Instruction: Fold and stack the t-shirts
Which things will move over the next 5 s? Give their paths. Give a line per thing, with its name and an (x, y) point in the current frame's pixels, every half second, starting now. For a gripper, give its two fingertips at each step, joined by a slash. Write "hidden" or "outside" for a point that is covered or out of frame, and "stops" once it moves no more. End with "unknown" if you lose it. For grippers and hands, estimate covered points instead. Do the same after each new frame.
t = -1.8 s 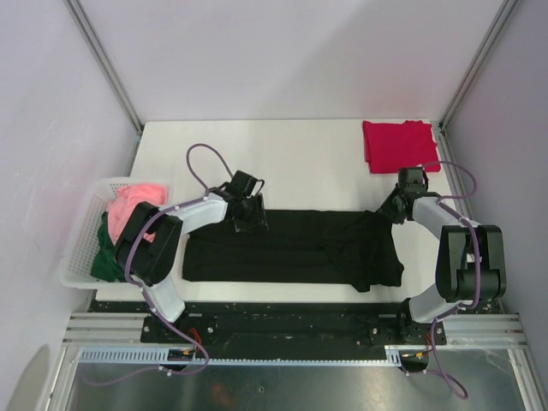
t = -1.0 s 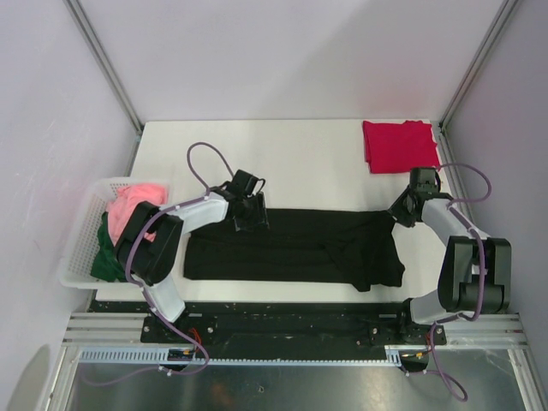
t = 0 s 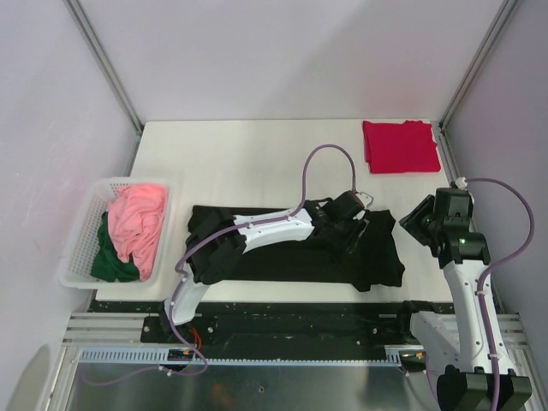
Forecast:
robot's left gripper: (341, 240)/(354, 248) (347, 238)/(360, 247) (351, 240)/(351, 241) (331, 242)/(331, 242) (325, 247)/(325, 247) (324, 249)/(324, 249) (320, 251)/(320, 251) (313, 256)/(313, 256) (305, 247)/(309, 248) (304, 243)/(311, 244) (326, 233)/(328, 233)
robot's right gripper: (402, 221)/(409, 227) (400, 225)/(406, 231) (397, 229)/(404, 235) (372, 247)/(380, 251) (368, 256)/(376, 261) (368, 265)/(376, 270) (364, 268)/(364, 268) (359, 246)/(359, 246) (358, 235)/(358, 235) (360, 223)/(367, 225) (363, 226)/(368, 228)

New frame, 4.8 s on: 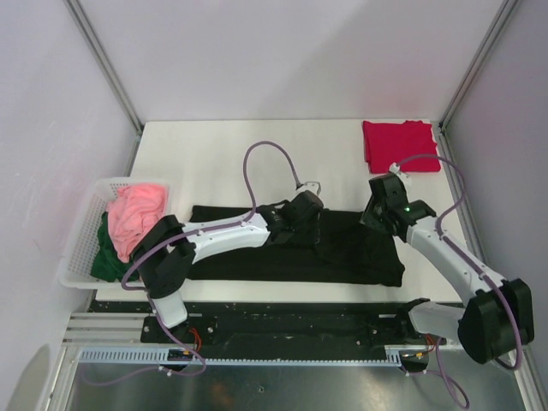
black t-shirt with graphic print: (295, 246) (295, 246) (295, 246) (295, 246) (295, 246) (289, 244) (264, 231) (263, 212) (268, 203) (284, 205) (303, 216)
robot's left gripper: (314, 236)/(319, 237) (327, 247)/(328, 247) (319, 253)/(321, 254) (298, 224)/(303, 224) (270, 221)/(275, 220) (263, 228)/(269, 227) (253, 223)/(258, 222) (251, 228)/(256, 227) (246, 246)/(249, 245) (284, 252)/(286, 252) (319, 269)/(323, 270)
robot's right gripper: (365, 219)/(372, 223) (361, 247)/(366, 250) (363, 254)/(370, 259) (362, 263)/(373, 276) (365, 264)/(376, 284) (366, 256)/(375, 270) (332, 210)/(344, 216) (326, 149)/(343, 153) (334, 148)/(351, 154) (346, 167)/(364, 176) (357, 201)/(376, 210)

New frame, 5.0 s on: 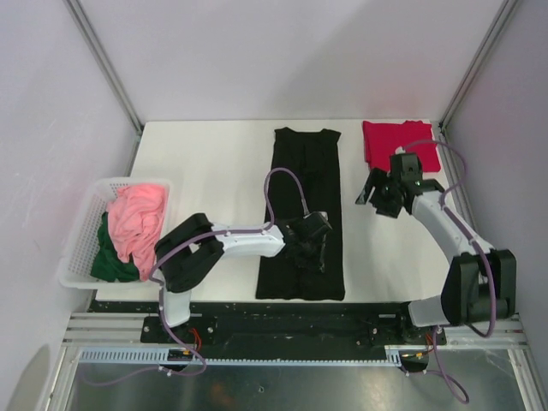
robot's left gripper: (318, 270)/(323, 270) (285, 272)/(290, 272) (276, 293)/(276, 293) (284, 292)/(286, 292) (308, 284)/(309, 284) (305, 297)/(306, 297) (306, 297)/(306, 297) (306, 295)/(307, 295) (257, 278)/(264, 277) (253, 295)/(263, 294) (262, 296)/(268, 295)
robot's right gripper: (357, 202)/(376, 211) (343, 264)/(359, 269) (349, 282)/(361, 288) (347, 289)/(357, 293) (347, 290)/(357, 294) (345, 292)/(354, 297) (338, 293)/(346, 297) (343, 297)/(343, 297) stops

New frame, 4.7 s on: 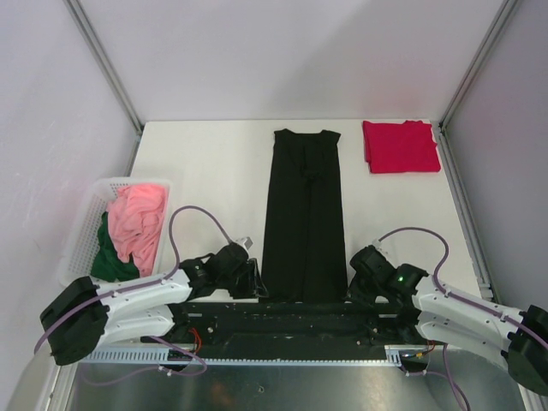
black t-shirt with graphic print: (304, 218) (304, 218) (304, 222) (304, 207) (305, 189) (305, 186) stops
robot's left gripper: (258, 295)/(267, 294) (264, 297)/(266, 297) (266, 299)/(266, 299) (285, 227)/(285, 227) (281, 190)/(281, 190) (280, 187)/(280, 187) (277, 177)/(277, 177) (270, 176)/(275, 175) (292, 194)/(292, 194) (295, 190)/(295, 190) (283, 176)/(283, 176)
robot's right gripper: (344, 298)/(344, 298) (343, 297)/(343, 297) (338, 291)/(338, 291) (337, 231)/(337, 231) (333, 193)/(333, 193) (335, 184)/(335, 184) (340, 174)/(340, 174) (332, 173)/(338, 176) (314, 186)/(315, 186) (309, 176)/(310, 176) (309, 177)/(312, 178)

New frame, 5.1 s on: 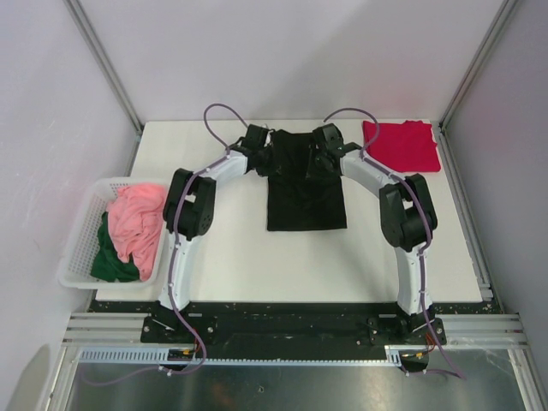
robot's left gripper: (281, 173)/(281, 173) (275, 180)/(276, 179) (266, 220)/(269, 219) (272, 223)/(274, 223) (270, 228)/(270, 228) (271, 228)/(271, 228) (272, 198)/(275, 197) (287, 186)/(287, 186) (281, 184)/(281, 184) (277, 175)/(277, 175) (276, 173)/(280, 171)
robot's right gripper: (308, 178)/(311, 178) (306, 170)/(309, 171) (306, 166)/(310, 167) (309, 176)/(313, 177) (307, 172)/(311, 173) (309, 171)/(313, 172) (321, 159)/(327, 160) (335, 211)/(341, 212) (334, 222)/(338, 223) (335, 230)/(339, 232) (335, 231)/(342, 233)

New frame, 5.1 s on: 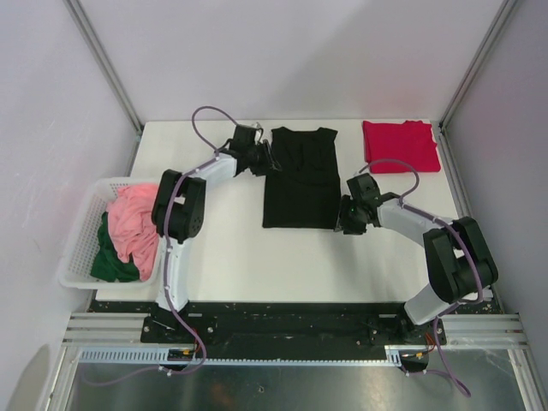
black t-shirt with graphic print: (302, 180) (302, 180) (302, 180) (302, 180) (302, 180) (301, 184) (298, 209) (300, 229) (300, 217) (301, 196) (301, 198)
robot's left gripper: (275, 171)/(281, 169) (264, 207)/(270, 205) (262, 226)/(268, 224) (260, 229)/(266, 227) (264, 225)/(269, 223) (268, 227)/(268, 227) (259, 253)/(259, 253) (253, 271)/(253, 271) (254, 236)/(254, 236) (266, 163)/(266, 163) (274, 170)/(274, 170)
robot's right gripper: (336, 229)/(344, 232) (339, 221)/(347, 224) (337, 222)/(343, 224) (338, 222)/(340, 223) (338, 223)/(339, 223) (338, 224)/(338, 224) (334, 257)/(334, 257) (340, 275)/(340, 275) (344, 239)/(344, 239) (337, 172)/(337, 172) (330, 170)/(330, 170)

